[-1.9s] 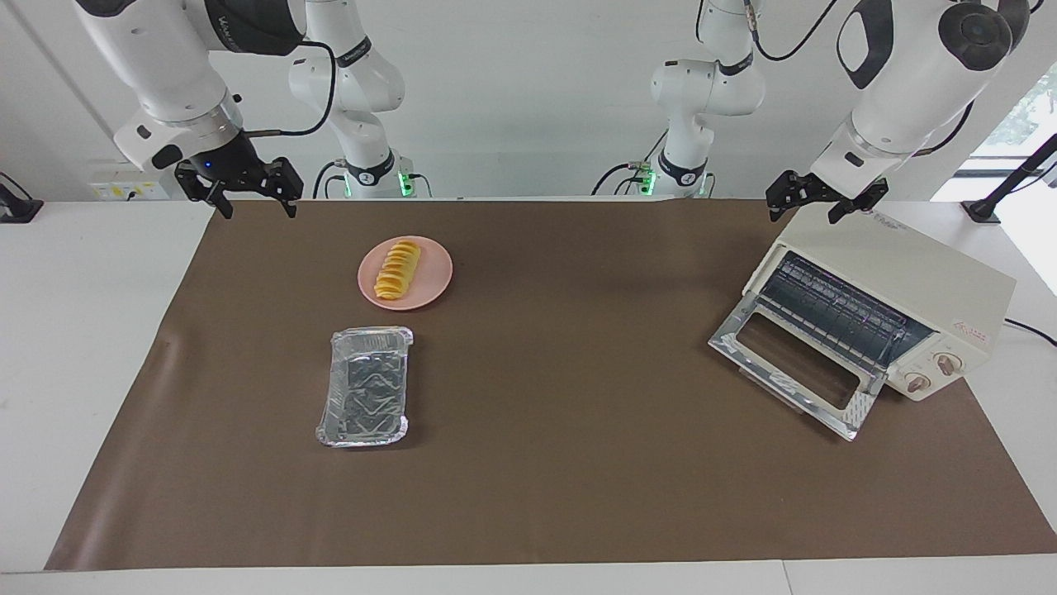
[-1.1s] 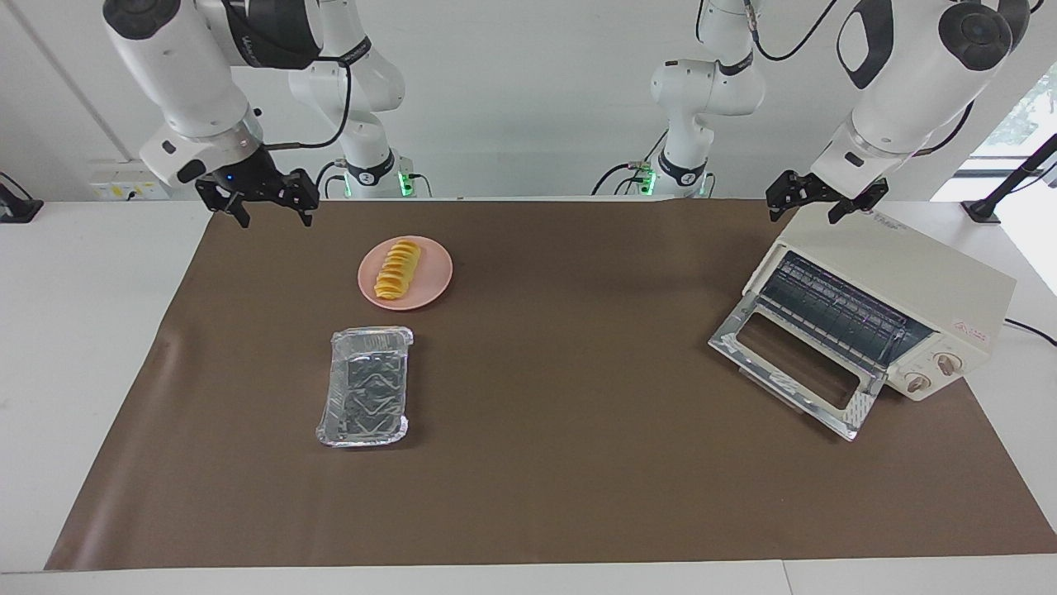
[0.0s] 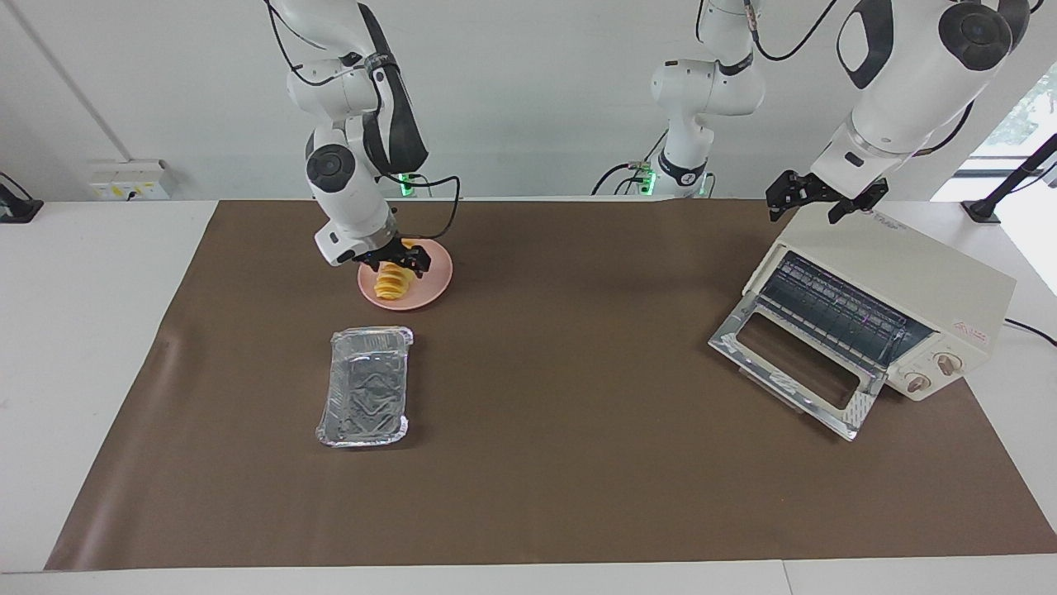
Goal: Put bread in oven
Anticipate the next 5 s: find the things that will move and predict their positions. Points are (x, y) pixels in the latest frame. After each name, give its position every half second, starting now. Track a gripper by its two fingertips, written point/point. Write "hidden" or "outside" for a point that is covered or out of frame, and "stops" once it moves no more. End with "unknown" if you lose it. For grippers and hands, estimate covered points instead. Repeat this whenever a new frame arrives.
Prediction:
yellow ridged bread: (398, 269) (398, 269) (398, 271) (395, 273) (376, 299) (380, 337) (385, 368) (389, 375) stops
robot's right gripper: (379, 269)/(420, 274) (377, 273)/(414, 284) (389, 278)/(406, 283) (393, 278)/(399, 279) (366, 308)/(373, 308) (373, 363)/(380, 362) (379, 379)/(386, 378) (380, 379)/(388, 378) (333, 375)/(377, 372) (317, 374)/(361, 369) (334, 371)/(347, 370)

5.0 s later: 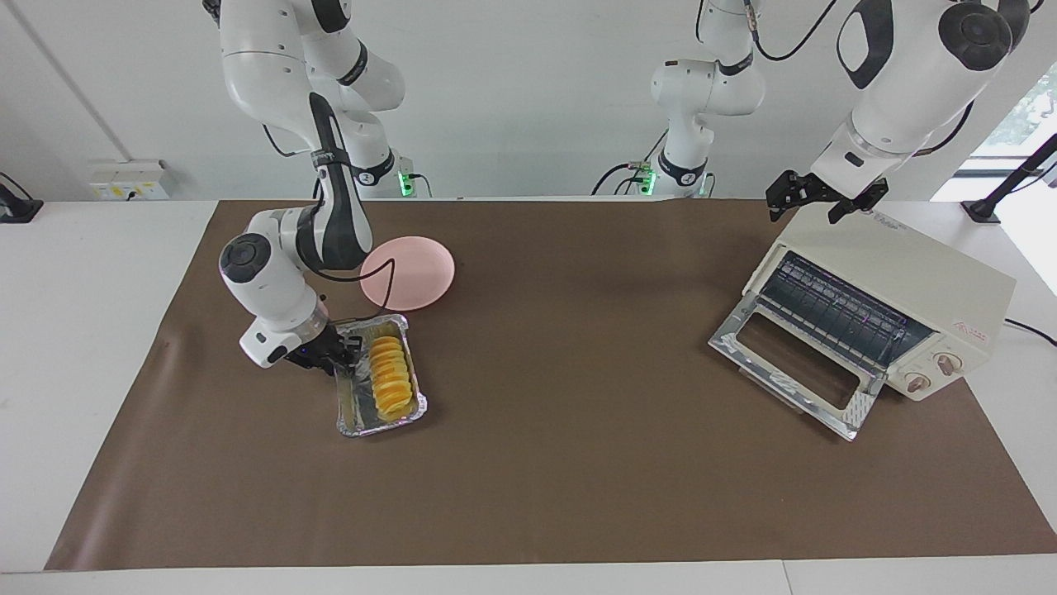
yellow ridged bread: (391, 375) (430, 382) (493, 383) (565, 380) (580, 394) (592, 393) (597, 388) stops
aluminium foil tray: (377, 377) (421, 376) (490, 371) (563, 368) (579, 383) (589, 383) (595, 378) stops
robot's left gripper: (778, 216)/(832, 218) (778, 216)/(832, 218) (778, 216)/(832, 218) (778, 216)/(832, 218) (778, 216)/(832, 218) (778, 216)/(832, 218) (778, 216)/(832, 218) (780, 224)/(836, 225) (730, 277)/(786, 280) (649, 334)/(701, 333) (620, 367)/(669, 364)
robot's right gripper: (334, 371)/(347, 370) (366, 362)/(367, 362) (457, 345)/(457, 345) (564, 338)/(564, 338) (567, 356)/(568, 357) (563, 358)/(564, 358) (563, 358)/(565, 358) (522, 356)/(561, 355) (424, 341)/(477, 337) (284, 297)/(343, 289) (253, 281)/(311, 275)

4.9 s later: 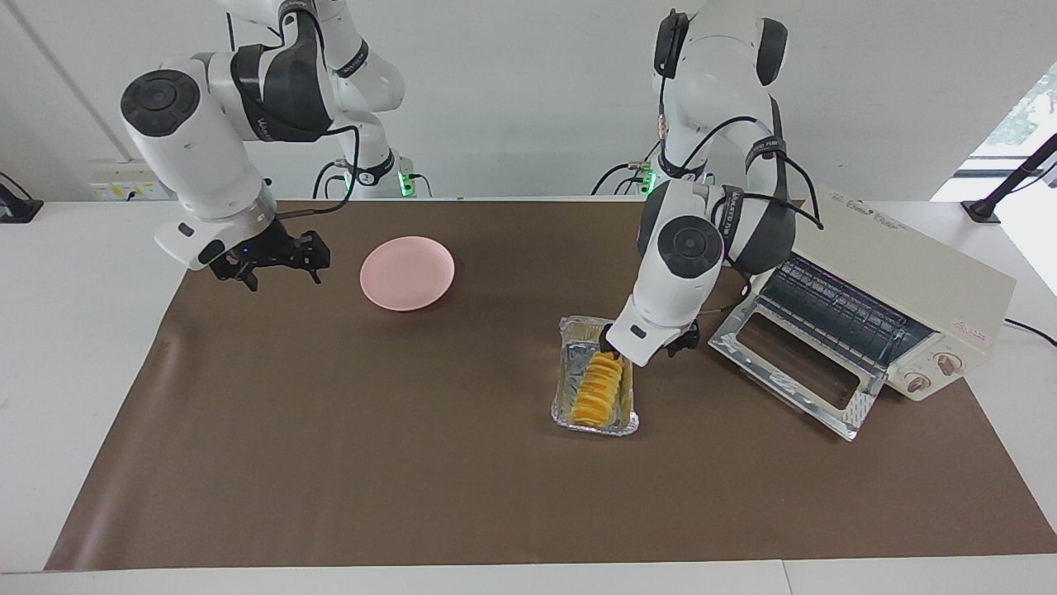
yellow ridged bread: (598, 387) (598, 387) (598, 387) (598, 387) (600, 383) (617, 377) (704, 359) (800, 331) (826, 324) (835, 317) (842, 313)
aluminium foil tray: (596, 377) (596, 377) (596, 377) (596, 377) (599, 374) (617, 369) (704, 351) (800, 327) (826, 320) (835, 315) (840, 311)
robot's left gripper: (619, 365)/(669, 362) (610, 374)/(651, 370) (545, 359)/(585, 354) (533, 365)/(570, 360) (553, 365)/(557, 365) (604, 355)/(605, 354) (695, 343)/(696, 342) (770, 342)/(771, 341) (789, 336)/(789, 335) (801, 324)/(802, 323) (811, 320)/(812, 319)
robot's right gripper: (252, 281)/(310, 275) (261, 266)/(318, 261) (244, 269)/(304, 265) (233, 266)/(293, 265) (225, 265)/(284, 265) (220, 255)/(280, 255) stops

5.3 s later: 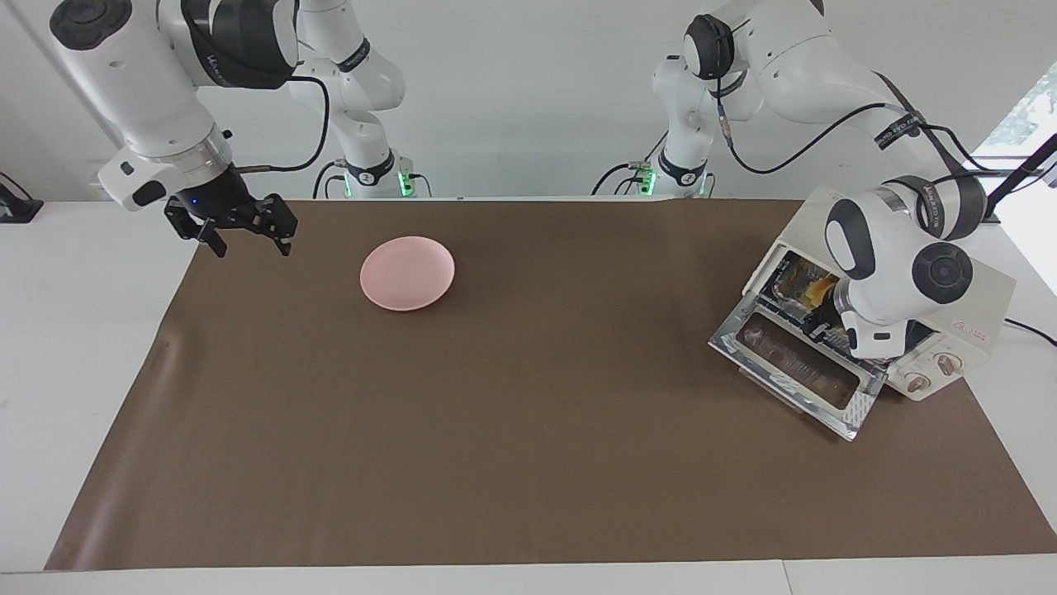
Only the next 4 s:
robot's left gripper: (812, 320)/(816, 316) (827, 329)/(866, 300) (817, 267)/(869, 257) (797, 247)/(854, 248) (810, 191)/(865, 199) (784, 214)/(841, 222) stops

